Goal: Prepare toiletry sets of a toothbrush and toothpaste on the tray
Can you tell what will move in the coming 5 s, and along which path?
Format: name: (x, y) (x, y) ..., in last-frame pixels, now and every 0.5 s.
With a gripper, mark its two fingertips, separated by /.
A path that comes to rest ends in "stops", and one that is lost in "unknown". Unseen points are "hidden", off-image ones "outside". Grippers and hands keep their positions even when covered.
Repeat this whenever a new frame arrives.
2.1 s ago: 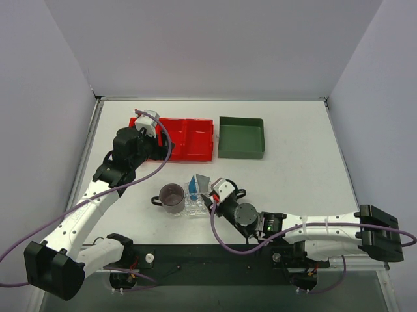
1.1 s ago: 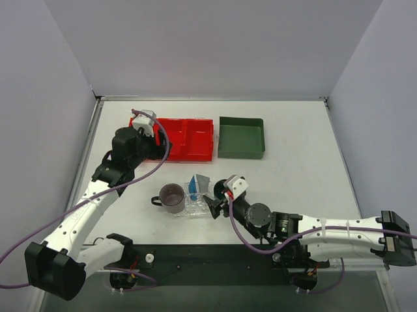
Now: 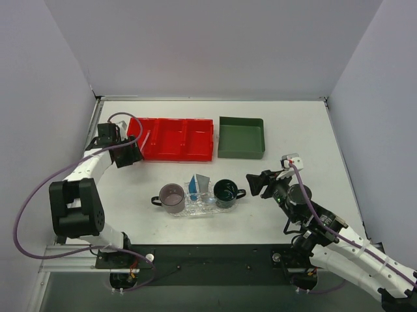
pink wrapped toothbrush: (143, 146) (141, 143) (137, 140) (134, 137) (143, 135) (163, 162) (172, 176) (178, 186) (182, 187) stops
robot's left gripper: (131, 164)/(144, 159) (134, 162)/(144, 158) (139, 161)/(142, 160) (132, 158)/(136, 156) (134, 162)/(139, 162) (148, 186)/(153, 186) (151, 200)/(156, 201) (150, 208)/(155, 210) (159, 207)/(163, 210) stops
robot's right gripper: (248, 175)/(259, 172) (247, 175)/(258, 173) (247, 175)/(258, 173) (249, 177)/(260, 174) (251, 173)/(266, 169) (267, 160)/(283, 159) (268, 160)/(282, 160) (262, 161)/(276, 159) (195, 202)/(199, 180) (184, 212)/(184, 188) (176, 211)/(175, 190)

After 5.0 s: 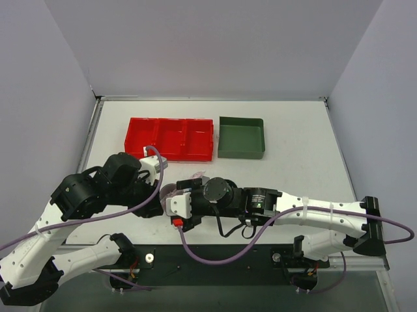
pink wrapped toothbrush: (183, 185) (179, 193) (177, 192) (177, 191) (179, 192) (180, 191) (180, 191) (178, 192) (183, 195) (187, 196) (189, 196)
robot's left gripper: (158, 210)/(162, 212) (159, 209)/(163, 211) (144, 204)/(161, 216) (146, 193)/(163, 205) (155, 186)/(169, 194) (166, 189)/(171, 191) (163, 189)/(167, 191) (155, 190)/(160, 193) (160, 191)/(165, 194) (166, 190)/(170, 193) (167, 191)/(172, 194)
robot's right gripper: (176, 211)/(175, 190) (173, 198)/(173, 198) (173, 192)/(173, 192) (175, 190)/(175, 190) (175, 192)/(175, 192) (176, 192)/(176, 192) (177, 197)/(180, 183) (191, 190)/(199, 170) (207, 186)/(218, 167) (211, 186)/(223, 169) (215, 186)/(227, 169)

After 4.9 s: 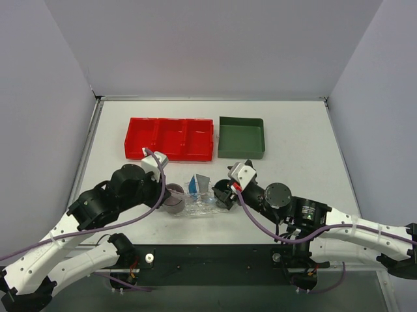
robot's left gripper: (166, 191)/(171, 193) (167, 192)/(172, 194) (167, 190)/(172, 192) (167, 190)/(172, 191) (170, 191)/(175, 193) (172, 191)/(177, 192) (174, 191)/(179, 192) (176, 192)/(181, 193) (173, 191)/(183, 194) (164, 186)/(185, 193) (151, 173)/(175, 177)
robot's right gripper: (213, 186)/(226, 169) (217, 184)/(230, 167) (220, 183)/(234, 166) (223, 182)/(236, 166) (224, 182)/(237, 166) (224, 181)/(238, 166) (225, 181)/(238, 166) (225, 181)/(239, 165) (225, 181)/(239, 165) (225, 181)/(240, 165) (237, 168)/(255, 157)

